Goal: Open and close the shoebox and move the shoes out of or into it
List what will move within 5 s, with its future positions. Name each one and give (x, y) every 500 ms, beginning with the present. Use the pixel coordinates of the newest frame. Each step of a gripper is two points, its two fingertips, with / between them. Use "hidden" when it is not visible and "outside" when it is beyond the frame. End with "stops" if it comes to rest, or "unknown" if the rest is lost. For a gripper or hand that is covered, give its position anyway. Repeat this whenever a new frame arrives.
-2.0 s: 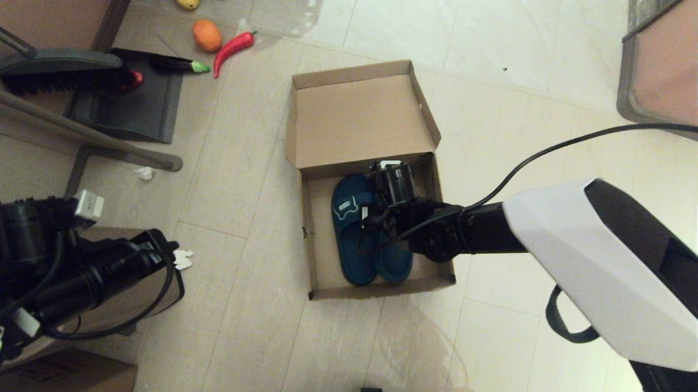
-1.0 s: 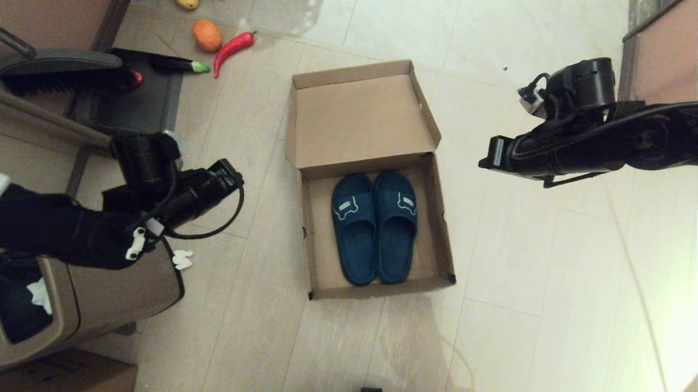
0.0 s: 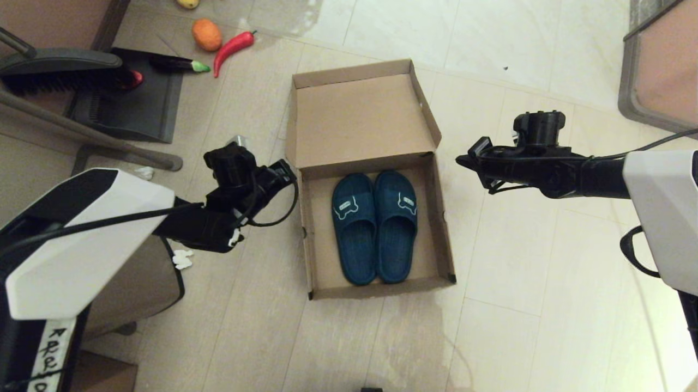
brown cardboard shoebox: (370, 181) (370, 181) (367, 192) (362, 214) (359, 217) (361, 220) (362, 223) (363, 224) (365, 224) (368, 224) (374, 220)
blue slipper: (354, 229) (354, 229) (353, 239) (348, 259) (345, 266) (345, 268) (346, 269) (346, 270) (347, 270) (350, 272) (356, 272)
blue slipper: (396, 226) (396, 226) (394, 237) (390, 259) (388, 267) (388, 267) (387, 267) (388, 267) (389, 268) (392, 270) (400, 270)
robot's left gripper: (288, 170)/(289, 170) (295, 183)/(296, 182) (298, 206)/(299, 206) (291, 230)/(292, 229) (280, 242)/(281, 241) (272, 231)/(273, 230) (265, 182)/(266, 181) (277, 168)/(278, 168) (287, 175)/(288, 174) (292, 175)/(293, 175) (297, 173)/(298, 173)
robot's right gripper: (459, 155)/(460, 156) (441, 163)/(441, 164) (437, 177)/(437, 178) (430, 211)/(431, 213) (442, 223)/(443, 224) (450, 207)/(451, 208) (451, 178)/(452, 179) (433, 160)/(433, 161) (427, 169)/(427, 170) (425, 162)/(425, 164) (422, 157)/(422, 158)

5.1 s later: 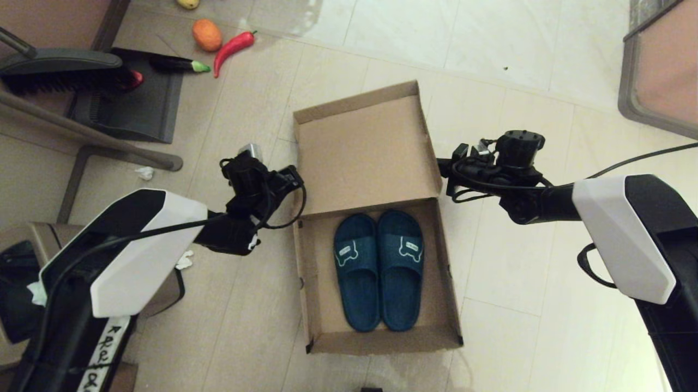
brown cardboard shoebox: (375, 219) (382, 223) (384, 218) (386, 213) (387, 206) (388, 187) (395, 177) (401, 181) (405, 181) (406, 182) (410, 192)
blue slipper: (357, 272) (367, 273) (368, 272) (369, 271) (370, 269) (370, 262) stops
blue slipper: (401, 270) (410, 270) (411, 270) (412, 269) (412, 268) (414, 261) (414, 258) (413, 260) (412, 259) (412, 259) (410, 264)
robot's left gripper: (299, 173)/(300, 172) (299, 172)/(300, 172) (299, 171)/(300, 171) (306, 169)/(307, 169) (307, 153)/(308, 153) (306, 135)/(307, 135) (311, 122)/(312, 122) (316, 115)/(317, 115) (314, 103)/(315, 102) stops
robot's right gripper: (422, 157)/(422, 158) (422, 164)/(422, 165) (427, 161)/(427, 162) (429, 164)/(430, 166) (434, 161)/(434, 162) (442, 149)/(442, 150) (455, 139)/(455, 140) (460, 129)/(460, 131) (468, 114)/(468, 115) (481, 103)/(480, 105) (490, 110)/(489, 112)

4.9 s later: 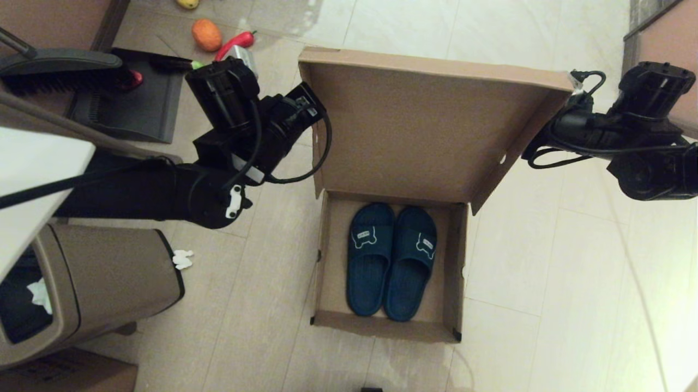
brown cardboard shoebox: (410, 189) (412, 206) (410, 236) (401, 269) (389, 279) (382, 281) (382, 281) (378, 279) (371, 275) (366, 272) (364, 273)
blue slipper: (410, 264) (406, 271) (402, 276) (401, 277) hidden hidden hidden hidden hidden hidden hidden
robot's left gripper: (313, 99)/(314, 98) (306, 126)/(307, 125) (283, 147)/(285, 147) (250, 112)/(252, 111) (290, 83)/(291, 83) (304, 166)/(305, 166) (295, 191)/(296, 191) (301, 202)/(302, 202) (287, 200)/(288, 199) (268, 201)/(270, 201) (272, 219)/(273, 219)
robot's right gripper: (488, 109)/(488, 110) (500, 140)/(499, 142) (519, 174)/(518, 176) (536, 218)/(535, 220) (531, 222)/(530, 224) (523, 287)/(524, 287) (509, 281)/(511, 282) (482, 254)/(483, 254) (453, 229)/(454, 229) (443, 208)/(444, 208) (443, 222)/(444, 222)

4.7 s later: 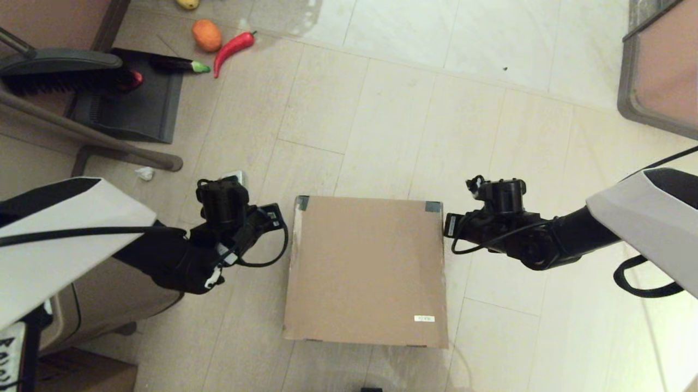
brown cardboard shoebox: (366, 272) (362, 273) (362, 267) (367, 247) (372, 230) stops
robot's left gripper: (268, 211)/(270, 211) (276, 224)/(277, 224) (286, 221)/(287, 221) (297, 195)/(298, 195) (277, 167)/(278, 167) (219, 195)/(220, 194) (183, 342)/(185, 342) outside outside outside outside
robot's right gripper: (448, 219)/(449, 219) (435, 224)/(436, 224) (430, 222)/(432, 222) (429, 198)/(430, 198) (460, 176)/(461, 176) (518, 244)/(520, 244) (559, 380)/(561, 379) outside outside outside outside

